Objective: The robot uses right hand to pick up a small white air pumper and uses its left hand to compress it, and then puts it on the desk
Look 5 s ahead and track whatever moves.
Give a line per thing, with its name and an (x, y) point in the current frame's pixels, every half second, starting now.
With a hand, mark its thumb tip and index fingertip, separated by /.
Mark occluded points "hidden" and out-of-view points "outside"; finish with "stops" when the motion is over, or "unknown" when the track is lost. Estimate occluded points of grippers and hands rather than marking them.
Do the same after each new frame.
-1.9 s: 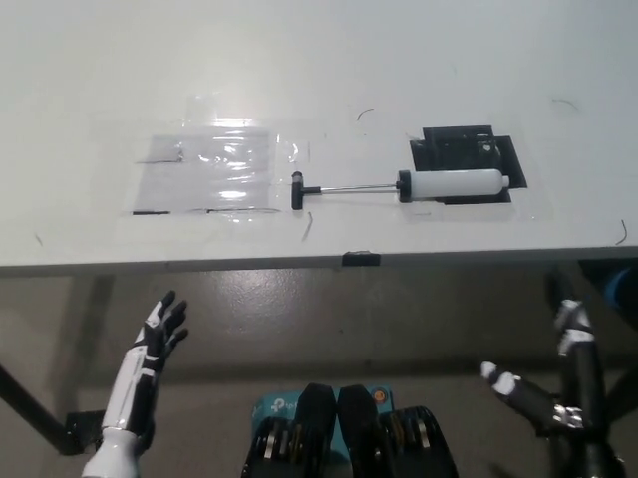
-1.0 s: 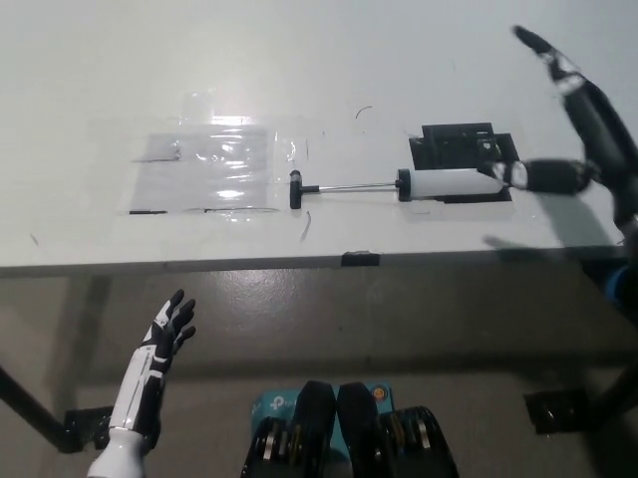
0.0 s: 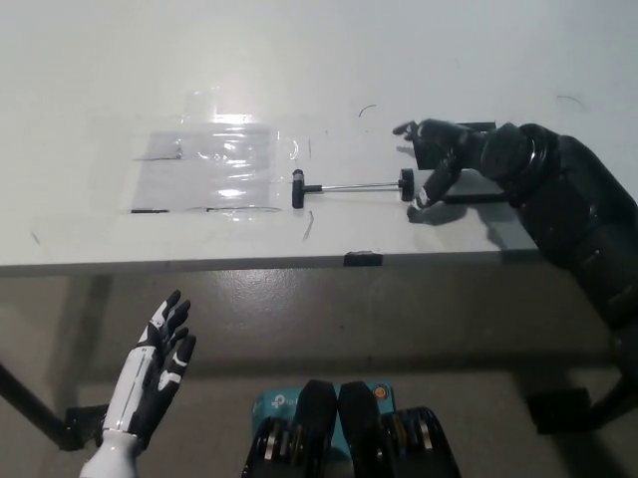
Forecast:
small white air pump: (411, 185) (411, 185) (411, 185) (409, 172) (412, 152) (411, 143) (397, 157) (393, 151) (382, 166) (373, 191) (379, 202)
left robot hand: (190, 338)/(177, 292) (193, 341)/(175, 295) (197, 345)/(173, 298) (189, 343)/(166, 297) (180, 336)/(166, 294) (173, 327)/(161, 282) (157, 295)/(144, 232) (117, 161)/(128, 97) (136, 78)/(161, 19) (204, 88)/(228, 23) (236, 122)/(254, 56)
right robot hand: (411, 210)/(394, 131) (427, 217)/(411, 138) (429, 220)/(416, 142) (424, 187)/(416, 140) (427, 180)/(416, 129) (425, 176)/(412, 125) (416, 186)/(398, 136) (427, 192)/(396, 125) (427, 205)/(388, 137) (420, 223)/(379, 164) (409, 230)/(368, 173)

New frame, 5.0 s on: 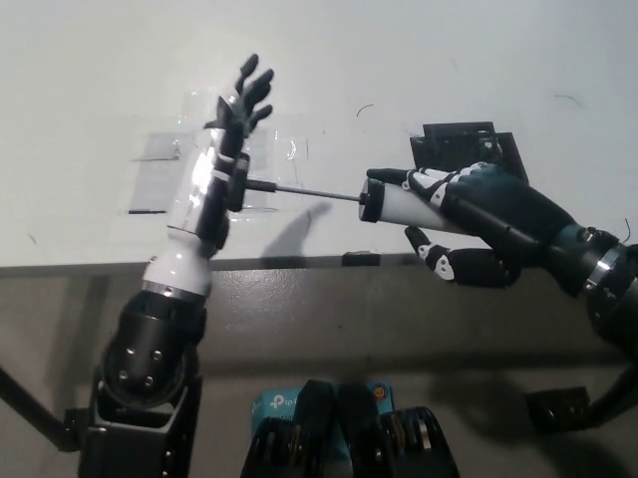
small white air pump: (379, 202) (383, 208) (394, 204) (428, 178) (459, 140) (470, 130) (457, 146) (452, 152) stops
left robot hand: (236, 122)/(254, 56) (296, 137)/(313, 76) (280, 139)/(295, 72) (127, 188)/(148, 119) (89, 295)/(115, 217) (124, 379)/(154, 299) (123, 379)/(151, 300) (126, 365)/(149, 288) (131, 342)/(154, 277) (134, 328)/(157, 272) (129, 334)/(152, 283)
right robot hand: (409, 230)/(368, 173) (383, 230)/(341, 175) (392, 224)/(360, 176) (426, 204)/(398, 144) (460, 169)/(437, 107) (476, 156)/(453, 102) (449, 189)/(435, 111) (444, 166)/(435, 59) (430, 262)/(455, 141) (412, 350)/(467, 233) (412, 372)/(469, 272)

